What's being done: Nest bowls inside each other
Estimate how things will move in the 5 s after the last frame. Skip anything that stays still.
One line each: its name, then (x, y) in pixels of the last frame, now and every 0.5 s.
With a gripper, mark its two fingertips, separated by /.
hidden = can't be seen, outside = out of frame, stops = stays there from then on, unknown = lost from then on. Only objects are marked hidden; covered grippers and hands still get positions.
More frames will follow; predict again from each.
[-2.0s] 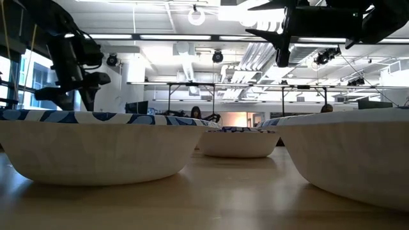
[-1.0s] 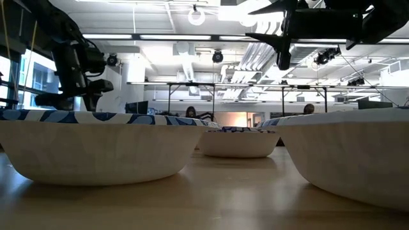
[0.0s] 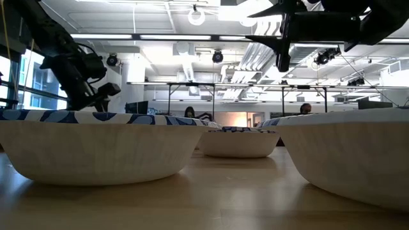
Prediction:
white paper bowl with blue pattern: hidden hidden hidden hidden hidden hidden hidden hidden (151, 100) (155, 95) (164, 83)
robot's left gripper: (96, 134)/(109, 127) (100, 132)/(107, 129) (104, 130)/(109, 127) (106, 129)/(109, 127) (110, 126)/(113, 124) (111, 122)/(114, 119) (114, 116)/(115, 115) (116, 111)/(116, 110) (128, 86)/(129, 85) (131, 74)/(132, 73) (140, 65)/(140, 64)
robot's right gripper: (246, 19)/(245, 36) (246, 24)/(245, 40) (245, 28)/(245, 45) (245, 30)/(245, 46) (245, 33)/(246, 50) (245, 34)/(246, 50) (245, 35)/(246, 52) (245, 37)/(246, 53) (246, 41)/(247, 56) (245, 31)/(245, 47) (248, 12)/(246, 28)

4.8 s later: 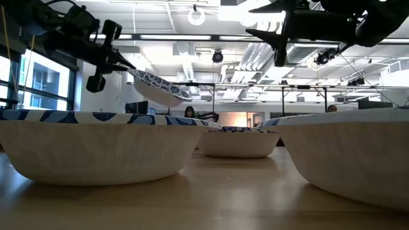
white paper bowl with blue pattern: (159, 89) (171, 73) (187, 74) (205, 75) (224, 79) (228, 98) (226, 105) (225, 108) (230, 112) (235, 117) (237, 122)
robot's left gripper: (136, 70)/(136, 69) (146, 56)/(146, 55) (155, 56)/(155, 55) (175, 56)/(175, 55) (189, 65)/(189, 63) (192, 79)/(192, 78) (193, 85)/(193, 84) (194, 89)/(194, 88) (204, 86)/(204, 85) (209, 99)/(211, 95) (201, 106)/(209, 86)
robot's right gripper: (247, 13)/(245, 30) (251, 2)/(248, 18) outside outside outside outside outside outside outside stops

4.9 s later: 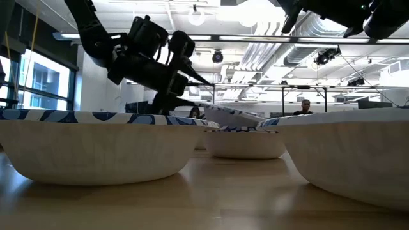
white paper bowl with blue pattern: (236, 120) (243, 137) stops
white paper bowl with blue pattern: (202, 137) (202, 137) (202, 137) (202, 137) (202, 137) (202, 137) (202, 137) (202, 137) (202, 137) (202, 137) (211, 127)
robot's left gripper: (202, 105)/(210, 86) (187, 95)/(194, 77) (164, 101)/(171, 88) (167, 122)/(176, 109) (174, 129)/(182, 118) (169, 132)/(179, 121) (171, 131)/(180, 120) (169, 134)/(179, 123) (176, 137)/(185, 126) (178, 134)/(183, 127) (182, 128)/(183, 128)
robot's right gripper: outside outside outside/(258, 14) stops

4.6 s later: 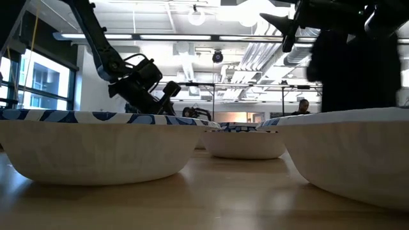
white paper bowl with blue pattern: (202, 137) (212, 126) (222, 114) (232, 103) (243, 91) (245, 101) (247, 111) (241, 118) (237, 123) (240, 130) (243, 135)
robot's left gripper: (178, 133)/(183, 128) (183, 128)/(183, 128) (193, 109)/(193, 109) (200, 95)/(200, 94) (205, 88)/(205, 88) (203, 95)/(203, 94) (204, 100)/(204, 99) (205, 104)/(205, 103) (203, 111)/(209, 94) (201, 117)/(211, 94) (187, 124)/(198, 105)

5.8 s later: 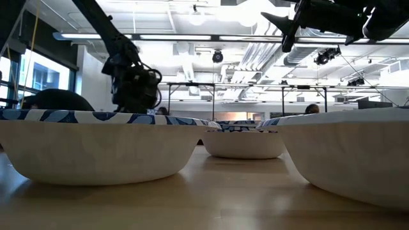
white paper bowl with blue pattern: hidden hidden hidden hidden (93, 125) hidden (173, 105) (191, 89) (225, 86) (246, 95) (248, 108)
robot's left gripper: (130, 132)/(136, 117) (118, 129)/(123, 112) (118, 139)/(121, 125) (120, 134)/(121, 130) (121, 131)/(122, 130) (129, 126)/(130, 125) (160, 99)/(160, 98) (181, 83)/(181, 82) (208, 78)/(208, 77) (224, 89)/(224, 88) (226, 92)/(226, 91)

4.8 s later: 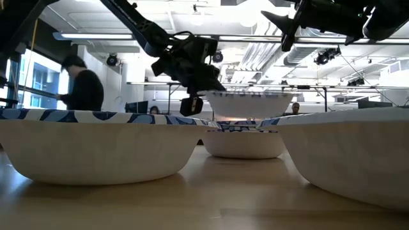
white paper bowl with blue pattern: (249, 105) (246, 114) (243, 120) (241, 128) (242, 135) stops
robot's left gripper: (225, 92)/(225, 91) (225, 95)/(225, 94) (221, 106)/(221, 105) (218, 113)/(222, 104) (189, 124)/(195, 112) (159, 104)/(158, 86) (148, 113)/(143, 89) (143, 122)/(139, 101) (146, 114)/(145, 95) (160, 93)/(159, 77) (162, 72)/(161, 58)
robot's right gripper: outside/(260, 12) outside/(260, 12) outside/(260, 12) outside/(260, 12) outside/(260, 11) outside/(260, 12) outside/(260, 12) outside (327, 16)/(325, 38) (351, 39)/(353, 63) (360, 71)/(361, 96)

